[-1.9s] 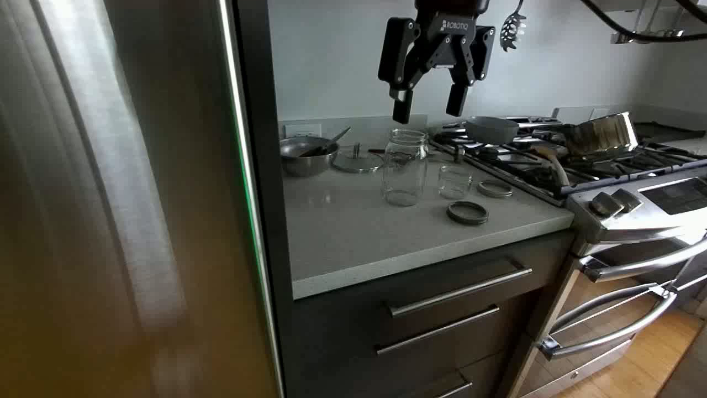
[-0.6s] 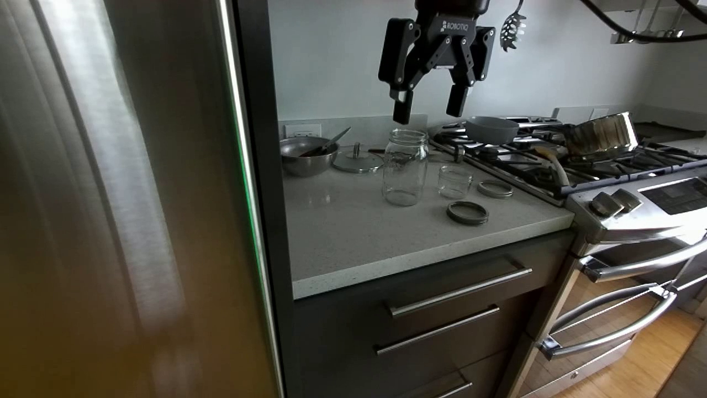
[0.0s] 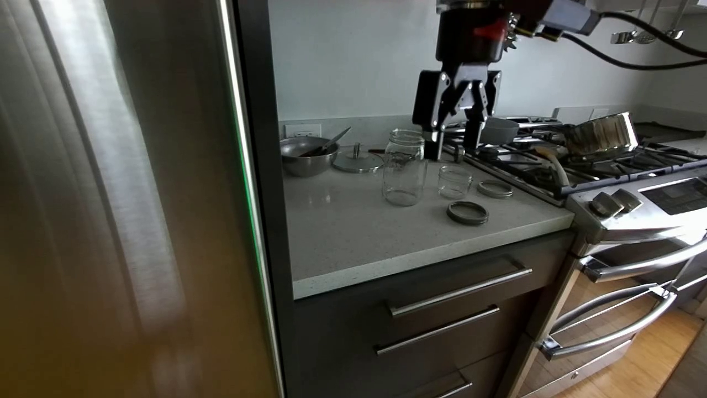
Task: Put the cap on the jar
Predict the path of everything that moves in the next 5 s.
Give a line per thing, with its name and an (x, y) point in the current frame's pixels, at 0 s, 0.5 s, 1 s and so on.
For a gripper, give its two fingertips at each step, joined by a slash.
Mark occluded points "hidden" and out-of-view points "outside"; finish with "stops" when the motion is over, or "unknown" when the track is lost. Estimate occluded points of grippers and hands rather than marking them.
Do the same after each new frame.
gripper: (467, 148)/(432, 158) (509, 184)/(486, 198) (513, 183)/(491, 197) (562, 185)/(537, 198) (567, 187)/(541, 200) (564, 184)/(539, 197) (552, 181)/(527, 193) (530, 190)/(506, 200) (508, 193)/(485, 201) (494, 201)/(479, 206) (488, 206)/(473, 211)

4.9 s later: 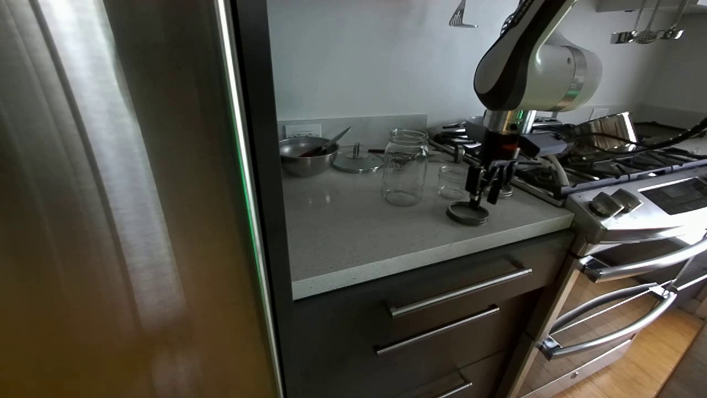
dark metal jar lid ring: (467, 213) (467, 212) (469, 206) (471, 199) (480, 185) (499, 148) (496, 131) (481, 116) (456, 108) (438, 117) (426, 122)
gripper: (490, 204)/(473, 210) (480, 209)/(475, 210) (478, 206)/(472, 208) (475, 205)/(473, 205) (490, 180)/(488, 181) (508, 138)/(507, 139) (512, 121)/(510, 122) (490, 104)/(489, 106) (462, 97)/(461, 98) (444, 112)/(443, 113) (432, 114)/(431, 115)

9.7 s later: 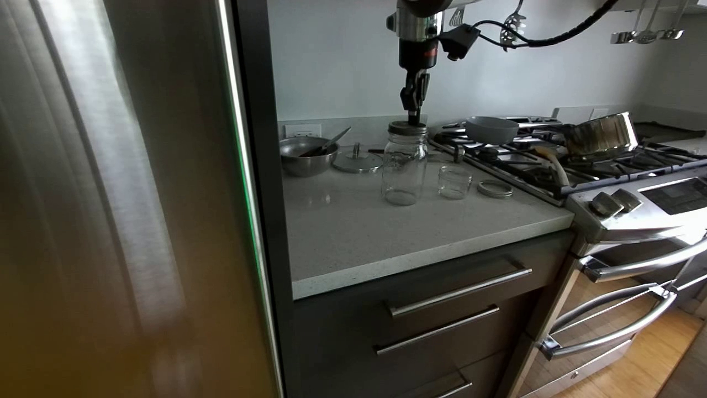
gripper: (415, 122)/(413, 123) (414, 123)/(413, 124) (415, 123)/(414, 125) (413, 123)/(412, 125) (414, 123)/(413, 125) (415, 125)/(413, 127) (418, 109)/(409, 122) (418, 76)/(401, 92) (424, 45)/(403, 55) (451, 21)/(429, 27) (463, 18)/(441, 23)

